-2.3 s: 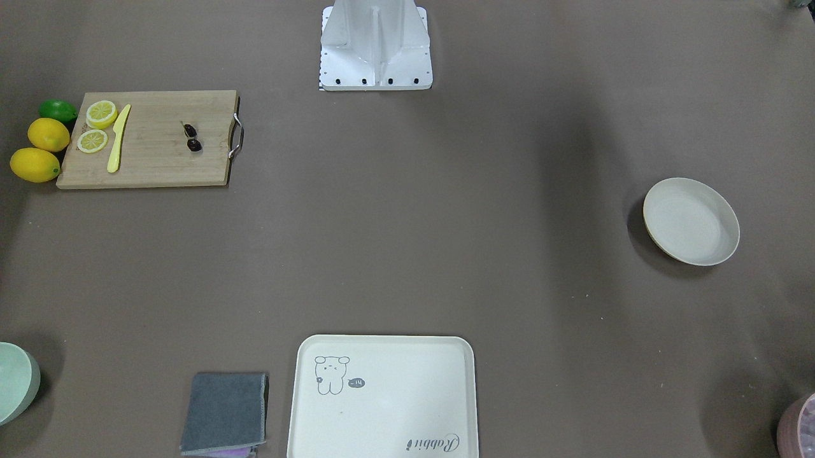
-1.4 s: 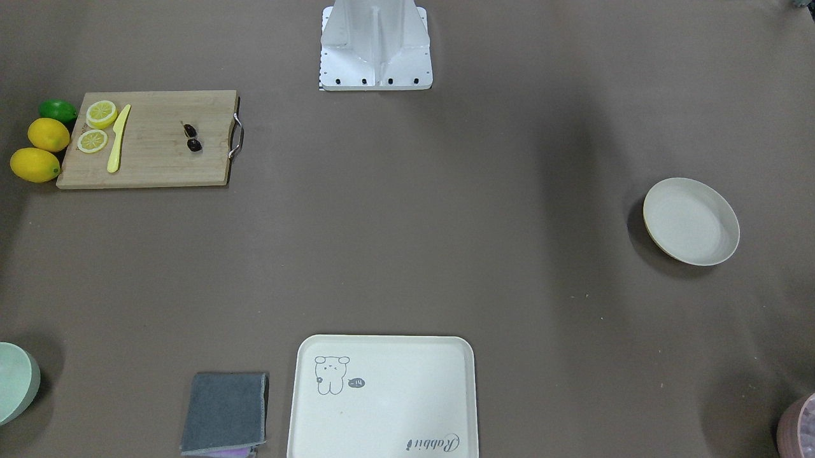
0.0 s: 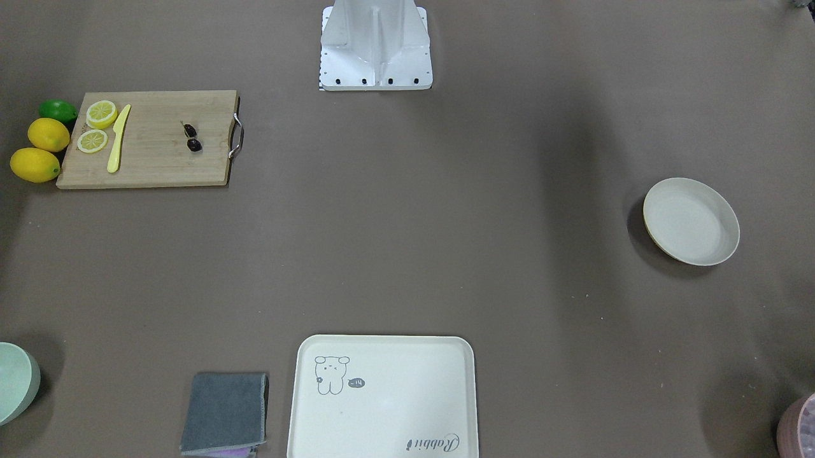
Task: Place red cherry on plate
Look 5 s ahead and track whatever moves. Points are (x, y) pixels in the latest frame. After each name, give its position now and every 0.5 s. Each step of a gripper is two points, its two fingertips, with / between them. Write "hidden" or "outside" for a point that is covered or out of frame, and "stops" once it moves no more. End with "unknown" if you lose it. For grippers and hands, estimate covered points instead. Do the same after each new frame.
round cream plate: (691, 221) (691, 221) (691, 221) (691, 221) (691, 221) (691, 221) (691, 221) (691, 221) (689, 219) (668, 225) (612, 245)
robot's left gripper: outside outside outside outside outside/(794, 216) (778, 228)/(739, 219) (753, 226)/(717, 217) (742, 226)/(719, 219) (730, 224)/(728, 223) (748, 234)/(746, 234) (757, 255)/(756, 254)

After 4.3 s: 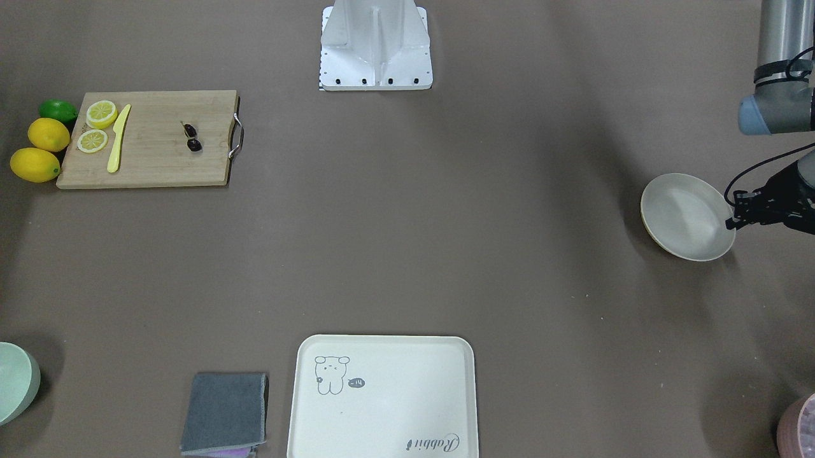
round cream plate: (688, 218) (632, 238) (577, 258) (475, 252) (394, 230) (388, 224) (382, 218) stops
robot's left gripper: (736, 230)/(734, 229) (761, 244)/(759, 243) (683, 266)/(681, 266) (511, 243)/(509, 243) (433, 215)/(431, 215) (429, 211)/(428, 211) (434, 210)/(425, 210) (467, 222)/(432, 220) (523, 251)/(477, 245) (562, 261)/(513, 253) (569, 263)/(519, 256)
robot's right gripper: outside outside outside outside outside outside outside (90, 154)/(38, 149) (167, 142)/(118, 147) (211, 153)/(167, 161) (215, 157)/(174, 165)

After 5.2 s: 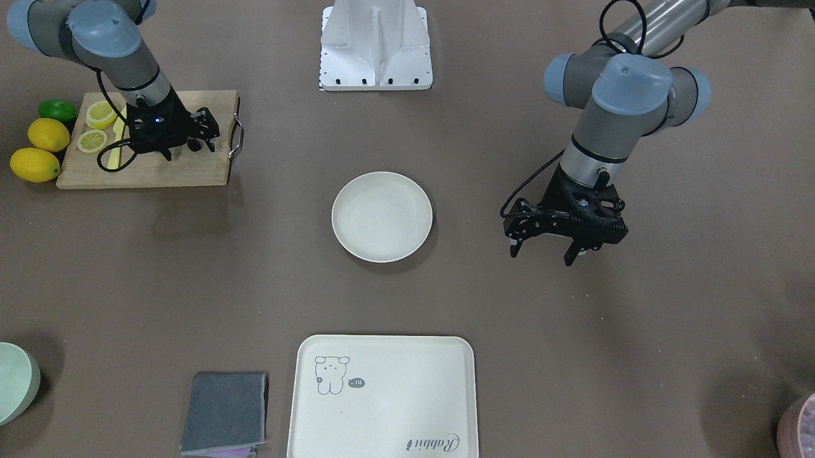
pair of dark red cherries: (192, 137) (194, 138) (206, 142) (219, 147) (255, 159) (312, 178) (368, 196) (387, 202) stops
robot's left gripper: (569, 263)/(520, 256) (570, 264)/(520, 256) (569, 263)/(520, 256) (602, 269)/(552, 263) (717, 266)/(663, 259) (802, 242)/(747, 238) outside/(773, 232) outside/(775, 231) outside/(785, 231) outside outside
robot's right gripper: (214, 154)/(173, 162) (208, 147)/(181, 153) (200, 148)/(190, 150) (210, 150)/(199, 152) (274, 179)/(263, 181) (357, 216)/(346, 217) (395, 218)/(385, 219) (398, 216)/(387, 216) (402, 209)/(357, 211) (203, 241)/(143, 244) outside

